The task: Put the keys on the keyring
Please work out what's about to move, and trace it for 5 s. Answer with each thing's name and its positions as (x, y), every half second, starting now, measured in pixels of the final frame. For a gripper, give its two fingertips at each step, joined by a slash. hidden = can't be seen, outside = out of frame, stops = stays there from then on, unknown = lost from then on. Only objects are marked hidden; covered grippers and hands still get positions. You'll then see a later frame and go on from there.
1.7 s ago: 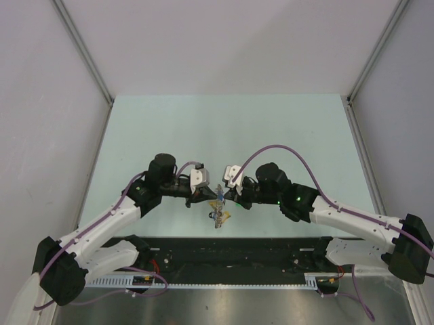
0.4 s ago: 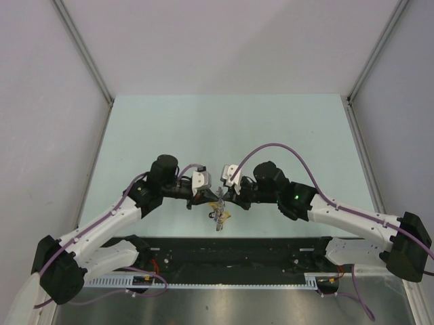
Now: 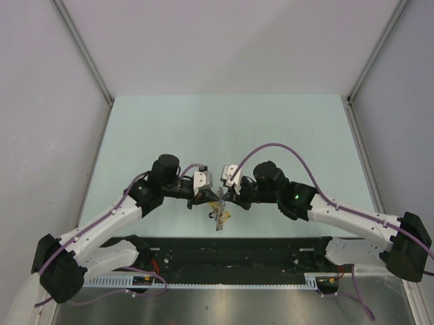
metal keyring with tagged keys: (220, 209) (219, 209) (219, 209) (219, 205) (219, 204) (219, 201) (218, 199) (218, 200) (220, 201) (220, 206) (221, 208)
robot's left gripper: (219, 200)/(219, 200) (219, 199)/(219, 199) (218, 199)/(218, 199) (217, 195)/(217, 195) (216, 191)/(216, 191) (216, 188)/(216, 188) (216, 187)/(216, 187) (216, 188)/(216, 188) (213, 185)/(215, 188) (211, 175)/(215, 189) (218, 187)/(217, 197)
robot's right gripper: (223, 197)/(223, 197) (223, 197)/(223, 197) (220, 197)/(220, 197) (221, 193)/(221, 193) (221, 192)/(221, 192) (220, 189)/(220, 189) (220, 189)/(221, 187) (219, 189)/(220, 187) (220, 190)/(220, 190) (223, 194)/(223, 194) (224, 196)/(224, 196)

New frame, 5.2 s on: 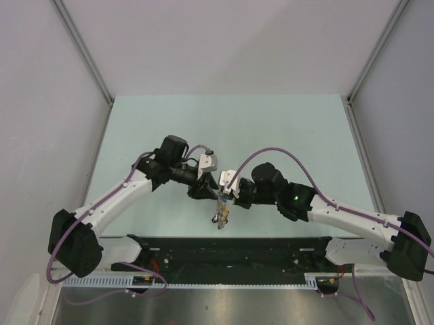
metal keyring with tagged keys: (221, 209) (221, 209) (222, 209) (220, 200) (219, 198) (218, 203) (220, 207) (220, 208) (220, 209) (219, 206) (216, 204)
robot's left gripper: (219, 189)/(218, 198) (222, 194)/(221, 199) (221, 195)/(221, 195) (219, 183)/(219, 183) (220, 179)/(220, 179) (207, 172)/(211, 178) (214, 180)/(216, 193) (217, 191)/(217, 197) (219, 197)/(219, 197) (217, 190)/(217, 190) (215, 189)/(215, 189)
robot's right gripper: (224, 196)/(224, 196) (223, 198)/(223, 198) (224, 195)/(224, 195) (222, 188)/(222, 188) (220, 185)/(220, 185) (220, 190)/(220, 190) (220, 193)/(220, 193) (220, 195)/(220, 195) (219, 195)/(219, 195) (221, 190)/(221, 190) (219, 189)/(219, 189)

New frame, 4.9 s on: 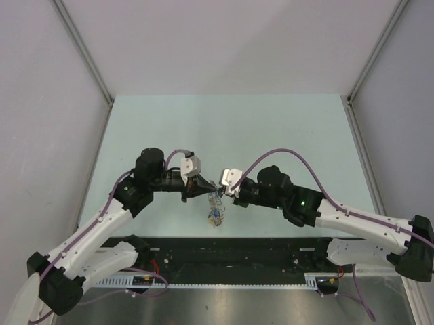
robot's left gripper: (215, 189)/(215, 189) (215, 187)/(215, 187) (218, 184)/(218, 184) (213, 181)/(216, 186) (215, 178)/(217, 193) (217, 191)/(216, 200) (218, 196)/(218, 197) (217, 192)/(217, 192) (216, 188)/(216, 188) (217, 185)/(217, 185) (214, 181)/(215, 182)

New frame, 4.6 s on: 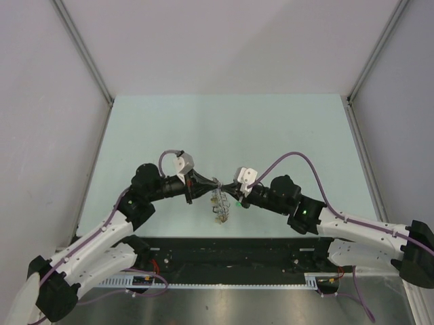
metal keyring with tagged keys: (220, 201) (221, 199) (221, 197) (222, 204) (222, 206) (222, 207) (222, 205) (222, 202) (224, 196) (237, 174) (258, 139)
robot's left gripper: (217, 184)/(217, 184) (212, 178)/(214, 181) (210, 171)/(215, 184) (216, 182)/(216, 191) (219, 187)/(218, 195) (219, 191)/(219, 194) (219, 190)/(219, 190) (219, 187)/(219, 187) (218, 178)/(218, 180) (191, 151)/(208, 166) (160, 151)/(184, 159)
robot's right gripper: (221, 187)/(221, 187) (223, 182)/(223, 182) (221, 182)/(221, 182) (221, 189)/(221, 189) (221, 192)/(221, 192) (220, 192)/(220, 192) (223, 189)/(223, 189) (222, 190)/(222, 190) (223, 181)/(223, 181) (234, 153)/(234, 153) (265, 127)/(265, 127)

